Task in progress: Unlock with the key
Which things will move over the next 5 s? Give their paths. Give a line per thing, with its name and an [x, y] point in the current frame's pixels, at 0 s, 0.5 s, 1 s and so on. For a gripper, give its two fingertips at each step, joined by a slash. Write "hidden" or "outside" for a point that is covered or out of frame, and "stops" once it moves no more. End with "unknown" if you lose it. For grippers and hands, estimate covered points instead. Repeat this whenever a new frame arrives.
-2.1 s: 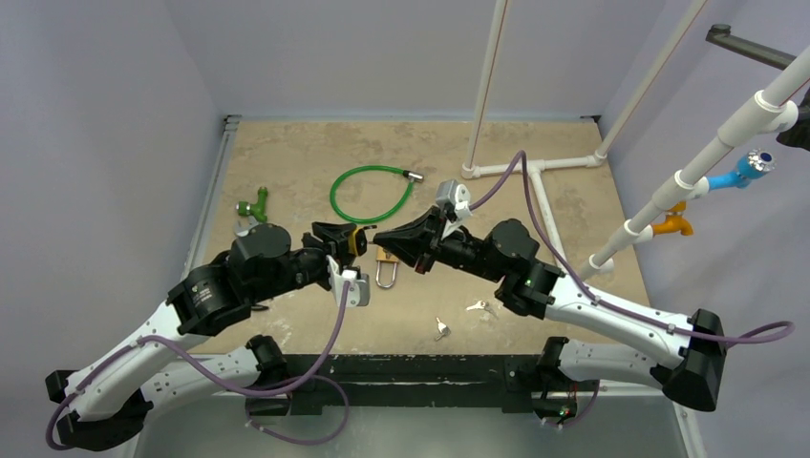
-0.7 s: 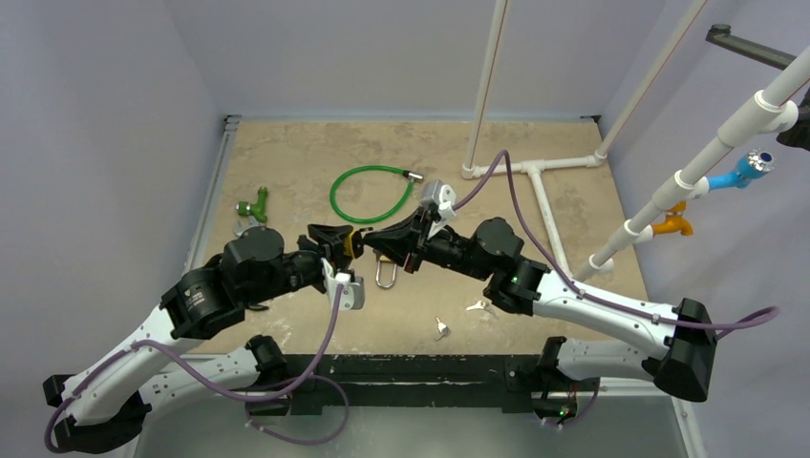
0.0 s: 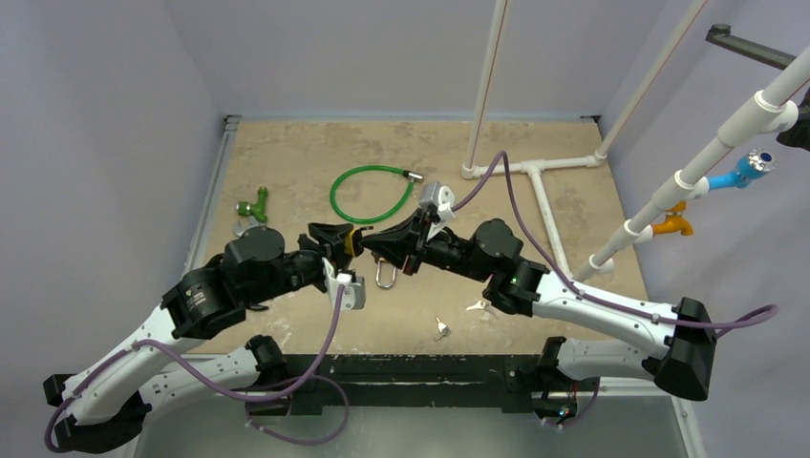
yellow padlock: [347, 240] [347, 239] [345, 238] [342, 237] [340, 235] [340, 236] [343, 252] [356, 270] [358, 285] [347, 298] [350, 299]
keys on a ring: [366, 247] [366, 247] [366, 246] [364, 246] [363, 245] [362, 245] [371, 253] [404, 261] [413, 263] [419, 264] [431, 264]
robot's left gripper: [352, 227]/[353, 249] [351, 225]/[353, 247] [352, 225]/[354, 247] [347, 223]/[350, 245] [345, 221]/[349, 242] [344, 222]/[348, 243] [348, 234]/[349, 255] [364, 253]/[363, 273] [370, 266]/[366, 282] [348, 293]/[340, 309] [360, 282]/[346, 313]
robot's right gripper: [361, 241]/[362, 240] [363, 240]/[364, 239] [363, 238]/[363, 237] [357, 237]/[357, 236] [354, 235]/[355, 233] [354, 233]/[354, 232] [356, 242]/[357, 241] [408, 243]/[409, 242] [406, 248]/[407, 247] [413, 252]/[414, 251] [434, 254]/[435, 253]

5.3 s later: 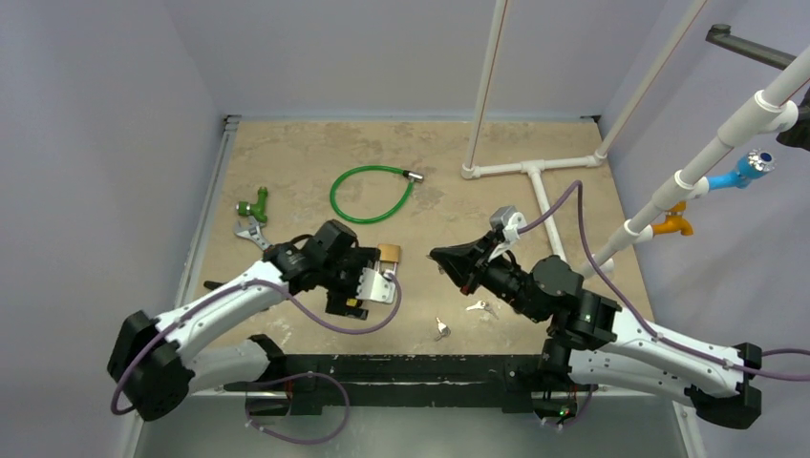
keys on a ring: [438, 263] [420, 259] [407, 261] [392, 266] [382, 270] [380, 273] [379, 275] [380, 275] [380, 276] [397, 284] [424, 288]
robot's left gripper: [365, 268]/[356, 307] [361, 240]/[364, 295] [376, 248]/[377, 292] [385, 261]/[384, 277] [382, 267]/[382, 269] [377, 267]/[377, 269] [376, 269]/[376, 271] [376, 269]/[376, 271] [376, 269]/[375, 271] [372, 226]/[380, 257] [375, 229]/[396, 245]
robot's right gripper: [431, 250]/[432, 250] [410, 241]/[410, 240] [400, 246]/[401, 245] [381, 256]/[382, 254] [382, 262]/[385, 255] [377, 268]/[380, 255] [379, 276]/[381, 264] [383, 271]/[387, 256] [379, 271]/[379, 270] [402, 279]/[402, 277] [429, 283]/[429, 281]

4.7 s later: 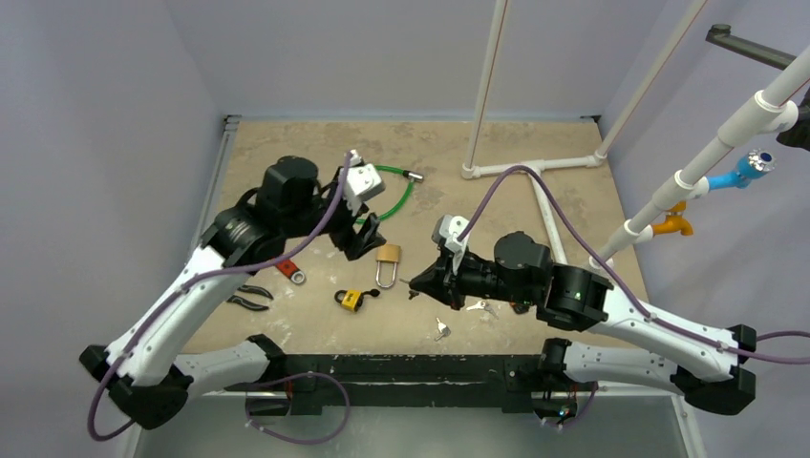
brass padlock: [387, 264] [387, 264] [387, 265] [387, 266] [385, 270] [386, 270] [386, 271] [377, 254] [326, 232] [308, 232] [308, 234]
keys on a ring: [410, 288] [431, 287] [423, 283] [415, 280] [412, 275] [413, 272] [416, 268] [431, 256] [426, 250] [398, 253] [364, 255]
robot's left gripper: [368, 210]/[385, 239] [376, 233]/[398, 247] [375, 253]/[397, 264] [385, 247]/[405, 256] [388, 256]/[406, 270] [381, 258]/[403, 278] [386, 260]/[401, 276] [380, 254]/[390, 273] [332, 200]/[339, 230] [313, 228]/[313, 251] [319, 222]/[317, 244]
robot's right gripper: [410, 282]/[410, 281] [429, 281]/[430, 280] [416, 268]/[417, 267] [406, 268]/[407, 266] [408, 267]/[409, 266] [409, 263]/[410, 262] [413, 258]/[413, 257] [428, 246]/[428, 245] [436, 237]/[437, 235] [372, 249]/[373, 247] [359, 247]/[360, 245]

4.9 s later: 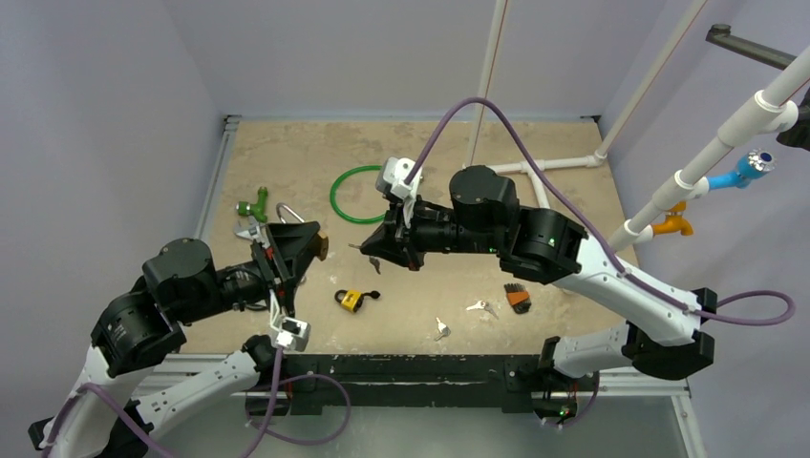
brass padlock: [308, 238] [305, 222] [304, 219] [305, 219] [305, 218] [304, 219] [302, 216] [299, 210] stops
keys on a ring: [368, 257] [352, 249] [341, 249] [339, 246] [339, 245] [339, 242] [337, 240] [334, 232] [332, 229] stops
robot's left gripper: [319, 226]/[317, 247] [317, 210]/[315, 232] [314, 207]/[314, 228] [316, 208]/[315, 229] [316, 208]/[315, 228] [314, 208]/[314, 228] [314, 207]/[313, 227] [312, 200]/[310, 220] [311, 195]/[309, 215] stops
robot's right gripper: [361, 246]/[362, 245] [348, 243]/[349, 242] [337, 241]/[337, 240] [335, 239]/[335, 237] [335, 237]/[335, 236] [334, 232]/[335, 231] [333, 231]/[333, 229] [329, 222]/[330, 221] [325, 217]/[326, 216] stops

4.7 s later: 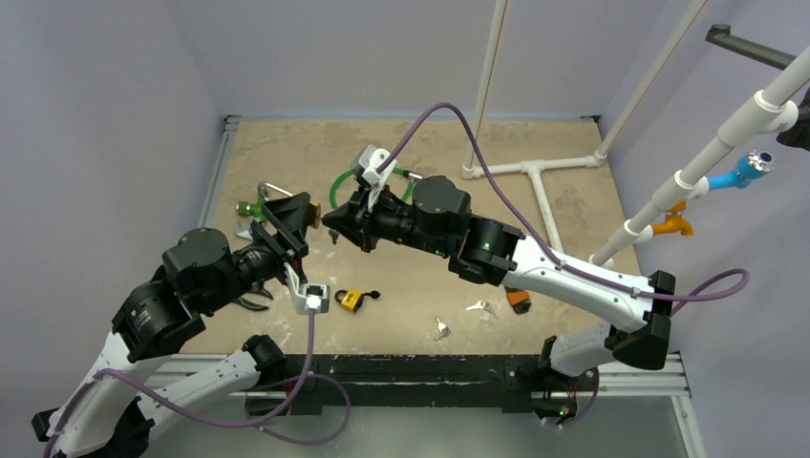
brass padlock: [299, 209] [297, 206] [296, 202] [297, 202] [298, 201] [302, 203] [318, 231] [334, 255] [339, 266] [340, 271] [343, 264]
keys on a ring: [329, 229] [328, 222] [327, 215] [324, 215] [325, 211] [327, 210] [344, 238] [360, 259] [365, 264] [362, 265] [366, 252]
robot's left gripper: [310, 197]/[309, 218] [304, 189]/[309, 214] [304, 186]/[312, 214] [307, 187]/[315, 215] [310, 186]/[320, 214] [309, 183]/[320, 211] [296, 176]/[321, 229] [324, 210]/[337, 268] [349, 256]/[349, 279] [349, 267]/[349, 275] [346, 258]/[347, 265]
robot's right gripper: [323, 217]/[324, 216] [318, 209]/[319, 208] [317, 205]/[318, 204] [310, 215]/[320, 200] [316, 214]/[331, 194] [316, 208]/[321, 201] [328, 225]/[330, 221] [353, 258]/[354, 253] [358, 263]/[359, 258] [353, 273]/[354, 260] [386, 219]/[391, 204]

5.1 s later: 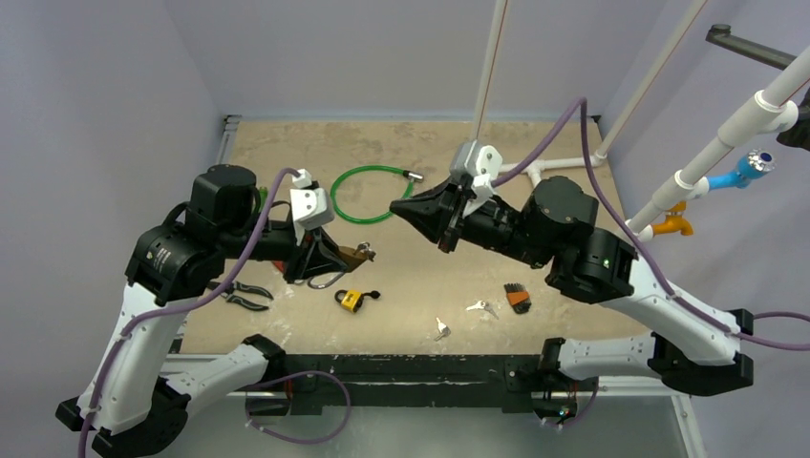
brass padlock: [343, 263] [354, 255] [350, 264] [342, 271] [332, 277] [329, 276] [332, 270] [326, 278] [322, 277] stops
keys on a ring: [367, 251] [376, 236] [372, 247] hidden hidden hidden [358, 267] [352, 275] [349, 277] stops
robot's left gripper: [346, 257]/[347, 263] [358, 247]/[360, 252] [359, 251]/[361, 257] [356, 257]/[357, 263] [347, 265]/[349, 270] [341, 265]/[342, 272] [337, 265]/[338, 272] [332, 275]/[332, 283] [331, 275]/[331, 283] [325, 273]/[325, 281] [318, 269]/[318, 277]
robot's right gripper: [389, 204]/[391, 201] [383, 198]/[384, 197] [367, 216]/[368, 215] [362, 226]/[363, 225] [350, 239]/[351, 238] [361, 249]/[377, 219] [352, 286]/[355, 257] [349, 279]/[351, 263] [346, 271]/[346, 270] [341, 270]/[341, 268] [335, 270]/[335, 269]

